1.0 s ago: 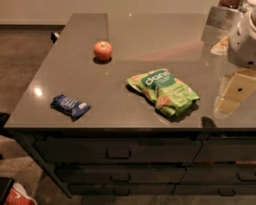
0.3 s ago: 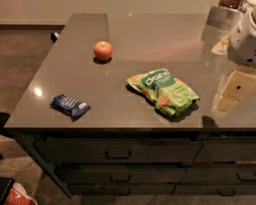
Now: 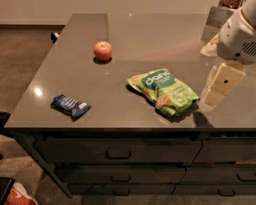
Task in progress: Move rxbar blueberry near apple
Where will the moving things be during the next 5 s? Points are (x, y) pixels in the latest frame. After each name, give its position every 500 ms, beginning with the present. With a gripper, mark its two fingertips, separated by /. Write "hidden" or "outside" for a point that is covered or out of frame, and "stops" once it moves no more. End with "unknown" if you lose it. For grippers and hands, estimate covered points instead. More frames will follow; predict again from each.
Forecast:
robot gripper: (205, 108)/(202, 52) (172, 102)/(174, 50) (139, 100)/(150, 51) (112, 101)/(130, 55) (93, 106)/(113, 62) (74, 111)/(95, 70) (65, 113)/(86, 75) (59, 114)/(81, 79) (54, 115)/(76, 84) (53, 119)/(74, 91) (58, 115)/(72, 96)

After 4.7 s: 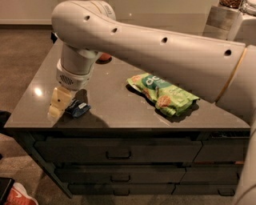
blue RXBAR blueberry bar: (70, 106) (70, 106) (75, 100) (81, 91) (88, 82) (87, 82) (88, 78) (88, 72) (90, 67) (93, 66) (94, 70)
robot gripper: (52, 119)/(73, 92) (60, 113)/(72, 98) (69, 104)/(76, 94) (77, 92)/(84, 83) (86, 80)/(92, 73) (86, 80)/(91, 73) (87, 76)/(92, 69) (87, 70)/(92, 64) (89, 65)/(94, 60) (90, 62)/(96, 57) (88, 62)/(97, 55)

